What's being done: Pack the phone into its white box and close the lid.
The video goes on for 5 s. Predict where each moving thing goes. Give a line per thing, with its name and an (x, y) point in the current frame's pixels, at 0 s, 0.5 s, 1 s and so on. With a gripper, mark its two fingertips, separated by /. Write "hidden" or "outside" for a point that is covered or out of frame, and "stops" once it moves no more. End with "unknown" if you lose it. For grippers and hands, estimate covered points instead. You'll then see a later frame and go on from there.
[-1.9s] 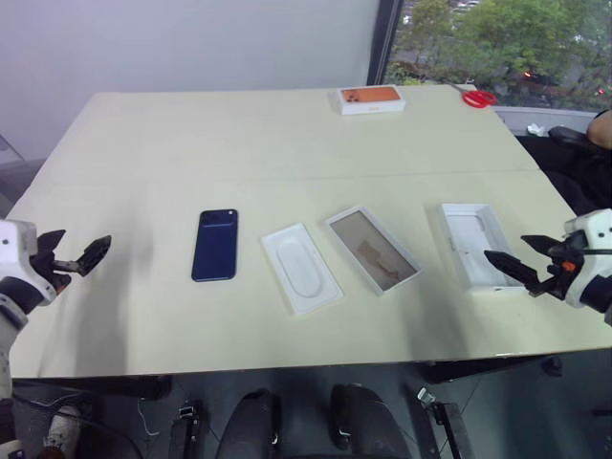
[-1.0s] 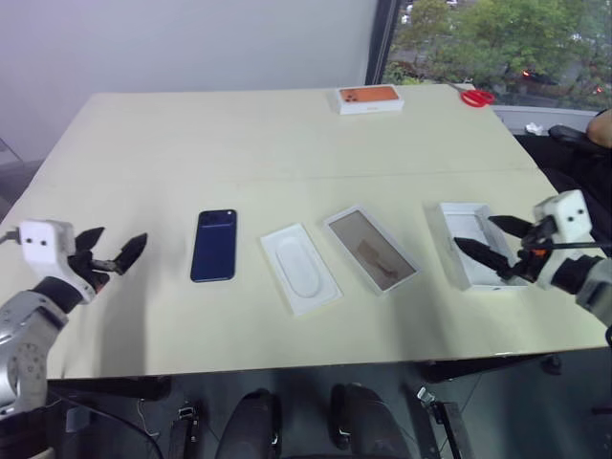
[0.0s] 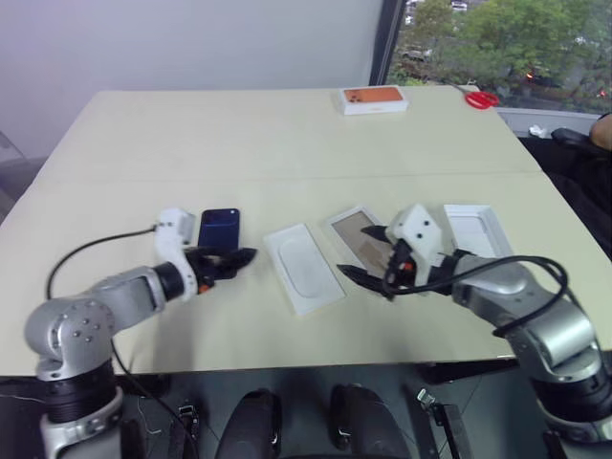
white insert tray: (302, 268) (303, 268) (309, 266) (321, 255) (351, 247) (380, 238) (386, 245) (384, 249) (382, 248) (382, 247) (377, 248)
left gripper: (226, 251)/(256, 251) (279, 275)/(296, 268) (296, 270)/(310, 263) (301, 264)/(307, 258) (332, 252)/(336, 244) (364, 239)/(365, 230) (372, 235)/(381, 231) (343, 238)/(364, 242) (301, 239)/(319, 262) (268, 238)/(284, 278) (269, 247)/(285, 286)
right gripper: (361, 229)/(337, 266) (390, 226)/(368, 265) (400, 227)/(377, 264) (414, 229)/(390, 264) (430, 223)/(404, 258) (445, 216)/(418, 251) (452, 217)/(423, 250) (432, 221)/(410, 247) (397, 225)/(388, 238) (369, 229)/(370, 231) (388, 262)/(388, 265)

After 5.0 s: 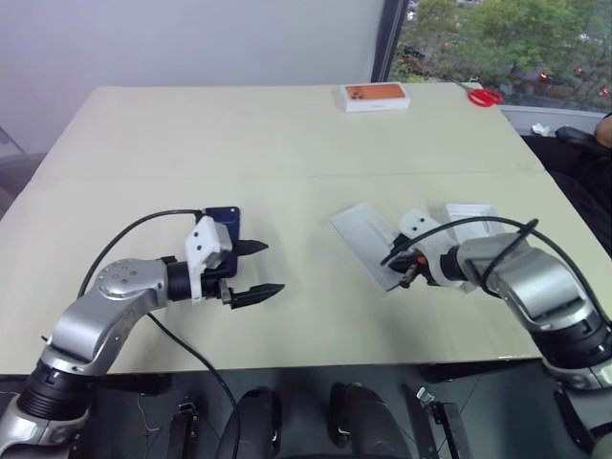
dark blue phone: (216, 245) (216, 245) (216, 245) (216, 245) (216, 245) (218, 243) (224, 239) (229, 235) (226, 237) (224, 237) (230, 236)
white insert tray: (377, 248) (379, 263) (382, 263) (379, 262) stops
white box base with brown interior: (377, 250) (379, 265) (382, 265) (379, 264) stops
left gripper: (269, 247)/(285, 286) (270, 249)/(286, 288) (260, 246)/(278, 283) (254, 241)/(273, 276) (199, 224)/(227, 239) (169, 226)/(197, 221) (199, 242)/(220, 235) (224, 255)/(241, 247) (220, 252)/(237, 239) (218, 251)/(234, 237) (225, 253)/(230, 249)
right gripper: (388, 262)/(388, 265) (391, 280)/(391, 283) (361, 238)/(361, 241) (366, 224)/(366, 227) (335, 224)/(335, 226) (287, 235)/(287, 237) (259, 246)/(259, 249) (236, 255)/(236, 258) (239, 258)/(239, 261) (247, 255)/(247, 258) (258, 250)/(258, 253)

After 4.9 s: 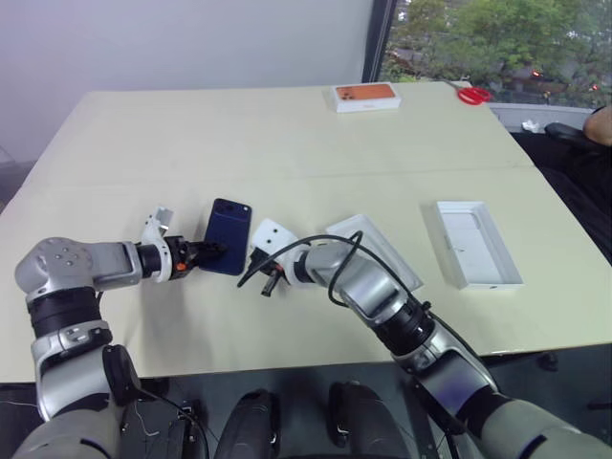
dark blue phone: (225, 236) (253, 236) (314, 227) (344, 234) (346, 243) (344, 252) (344, 264) (344, 264) (346, 264) stops
white insert tray: (378, 261) (378, 261) (378, 261) (382, 262) (371, 263) (357, 263) (348, 264) hidden hidden hidden hidden
white box base with brown interior: (378, 263) (378, 263) (378, 263) (382, 264) (371, 265) (357, 265) (348, 266) stops
left gripper: (221, 252)/(227, 249) (240, 254)/(246, 250) (303, 248)/(308, 243) (334, 254)/(340, 249) (336, 262)/(342, 258) (333, 269)/(339, 265) (326, 273)/(340, 270) (291, 253)/(313, 258) (258, 242)/(282, 261) (273, 260)/(282, 273) (310, 279)/(311, 281)
right gripper: (250, 254)/(250, 257) (290, 234)/(290, 236) (383, 235)/(383, 238) (419, 257)/(419, 260) (409, 264)/(409, 266) (392, 266)/(392, 268) (384, 264)/(384, 266) (384, 253)/(384, 255) (376, 250)/(376, 252) (379, 256)/(379, 258) (382, 268)/(382, 270)

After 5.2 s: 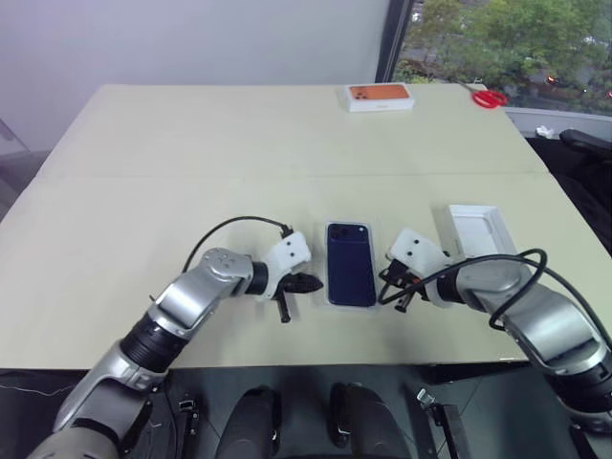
dark blue phone: (351, 265) (367, 261) stops
white box base with brown interior: (351, 266) (367, 263) stops
white box lid with blue phone picture: (482, 247) (482, 247) (482, 247) (483, 247) (477, 245) (420, 225) (363, 206) (317, 198) (329, 218) (342, 238) (350, 250)
left gripper: (322, 283)/(323, 285) (341, 278)/(342, 280) (345, 275)/(346, 277) (332, 264)/(333, 266) (316, 265)/(317, 267) (301, 249)/(301, 251) (285, 233)/(285, 235) (284, 224)/(284, 226) (310, 233)/(310, 235) (336, 241)/(336, 243) (334, 235)/(334, 237)
right gripper: (379, 273)/(379, 275) (397, 274)/(397, 276) (408, 269)/(409, 271) (436, 251)/(436, 252) (446, 250)/(441, 247) (400, 233)/(394, 229) (355, 217)/(347, 211) (320, 204)/(312, 199) (364, 205)/(344, 205) (407, 207)/(377, 211) (427, 213)/(398, 225)

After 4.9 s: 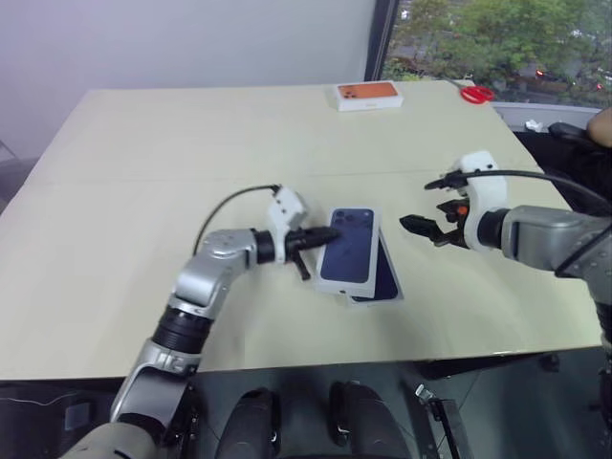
white box lid with blue phone picture: (349, 250) (356, 251) (363, 251) (368, 253) (372, 256) (375, 257) (375, 258) (375, 259) stops
left gripper: (340, 231)/(340, 233) (307, 250)/(307, 251) (332, 263)/(332, 265) (339, 269)/(339, 270) (344, 273)/(344, 275) (347, 274)/(347, 276) (346, 272)/(346, 274) (348, 265)/(348, 267) (350, 248)/(350, 250) (345, 237)/(345, 239) (242, 224)/(242, 226)
right gripper: (436, 207)/(400, 220) (392, 241)/(393, 244) (388, 248)/(388, 251) (393, 252)/(393, 255) (398, 254)/(398, 257) (400, 254)/(400, 257) (400, 254)/(400, 257) (400, 264)/(400, 267) (396, 284)/(396, 287) (397, 284)/(397, 286) (428, 218)/(428, 220)

